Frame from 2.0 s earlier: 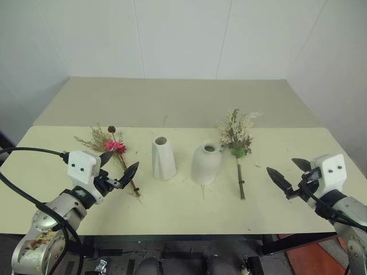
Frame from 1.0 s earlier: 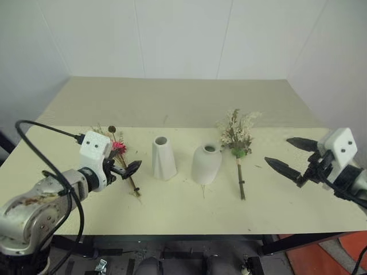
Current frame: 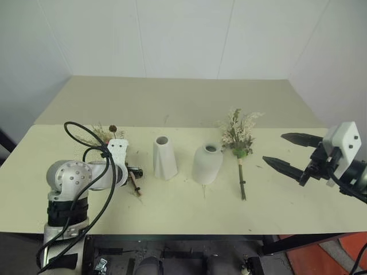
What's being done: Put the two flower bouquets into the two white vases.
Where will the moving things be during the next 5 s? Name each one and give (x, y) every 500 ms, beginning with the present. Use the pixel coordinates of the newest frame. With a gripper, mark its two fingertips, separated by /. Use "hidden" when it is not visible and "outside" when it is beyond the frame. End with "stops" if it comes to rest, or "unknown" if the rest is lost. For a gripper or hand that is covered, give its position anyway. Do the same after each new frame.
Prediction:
bouquet with bright pink flower: (112, 150) (123, 150) (109, 65) (156, 47) (169, 53) (169, 61) (169, 69) (172, 80) (171, 81) (168, 86) (168, 105)
left gripper: (121, 166)/(142, 171) (123, 167)/(127, 169) (128, 108)/(132, 109) (164, 91)/(167, 92) (175, 99)/(177, 101) (174, 107)/(176, 109) (171, 116)/(174, 117) (152, 121)/(170, 132) (158, 125)/(174, 135) (166, 125)/(179, 138) (146, 133)/(158, 153)

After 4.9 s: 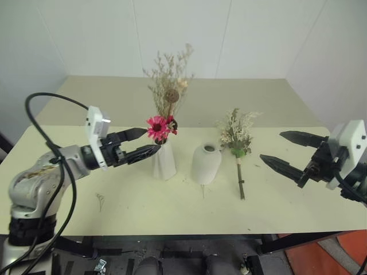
bouquet with bright pink flower: (167, 105) (169, 104) (167, 104) (165, 103) (166, 103) (162, 103) stops
cream bouquet with pale roses: (239, 144) (241, 145) (241, 144) (240, 143) (250, 138) (277, 82) (265, 45) (232, 49) (222, 68) (216, 82) (217, 82)
left gripper: (147, 130)/(161, 146) (141, 147)/(147, 180) (148, 147)/(153, 182) (156, 147)/(158, 184) (156, 148)/(162, 183) (155, 144)/(165, 177) (155, 143)/(167, 174) (155, 143)/(166, 174) (154, 143)/(166, 173) (154, 140)/(165, 170) (156, 139)/(166, 170)
right gripper: (279, 134)/(260, 155) (282, 151)/(264, 168) (263, 153)/(251, 164) (244, 155)/(237, 161) (251, 152)/(246, 155) (267, 108)/(262, 109) (249, 79)/(244, 80) (218, 83)/(214, 85) (210, 111)/(206, 112) (216, 119)/(196, 125) (219, 121)/(200, 129)

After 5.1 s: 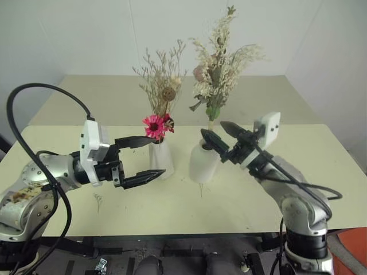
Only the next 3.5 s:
cream bouquet with pale roses: (217, 82) (216, 80) (198, 77) (201, 77) (214, 77) (225, 96) (217, 95) (216, 95)
left gripper: (156, 139)/(166, 170) (155, 143)/(165, 173) (155, 141)/(165, 172) (155, 141)/(165, 172) (154, 143)/(164, 175) (154, 142)/(163, 174) (150, 141)/(160, 172) (146, 142)/(155, 172)
right gripper: (220, 122)/(201, 129) (215, 115)/(200, 121) (220, 120)/(210, 125) (204, 113)/(193, 119) (206, 113)/(201, 116) (217, 129)/(209, 136) (244, 142)/(232, 155) (280, 153)/(265, 170)

